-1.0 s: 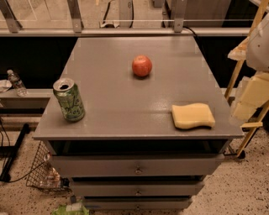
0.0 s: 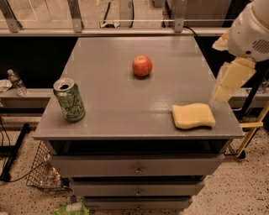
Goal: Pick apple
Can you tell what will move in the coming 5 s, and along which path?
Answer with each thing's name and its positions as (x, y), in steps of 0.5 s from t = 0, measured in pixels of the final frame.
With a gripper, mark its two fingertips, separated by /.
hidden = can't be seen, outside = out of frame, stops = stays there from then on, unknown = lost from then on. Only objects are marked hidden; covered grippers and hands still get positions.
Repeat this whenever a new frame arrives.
red apple: (142, 66) (142, 66) (142, 66) (142, 66) (142, 66) (142, 66) (142, 66) (141, 67) (139, 70) (133, 69) (133, 67)
robot gripper: (215, 103)/(214, 46) (188, 86)/(193, 40) (164, 76)/(176, 37) (160, 76)/(173, 39) (155, 76)/(169, 40) (149, 76)/(163, 44) (142, 77)/(155, 46) (137, 76)/(148, 50) (133, 73)/(138, 58) (127, 73)/(132, 58) (127, 70)/(131, 56)

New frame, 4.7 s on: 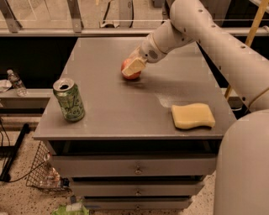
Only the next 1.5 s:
red apple: (131, 69) (134, 66) (137, 57) (140, 50)
robot gripper: (125, 73)/(129, 58) (127, 69)/(131, 54) (130, 61)/(135, 45) (132, 54)/(137, 36)

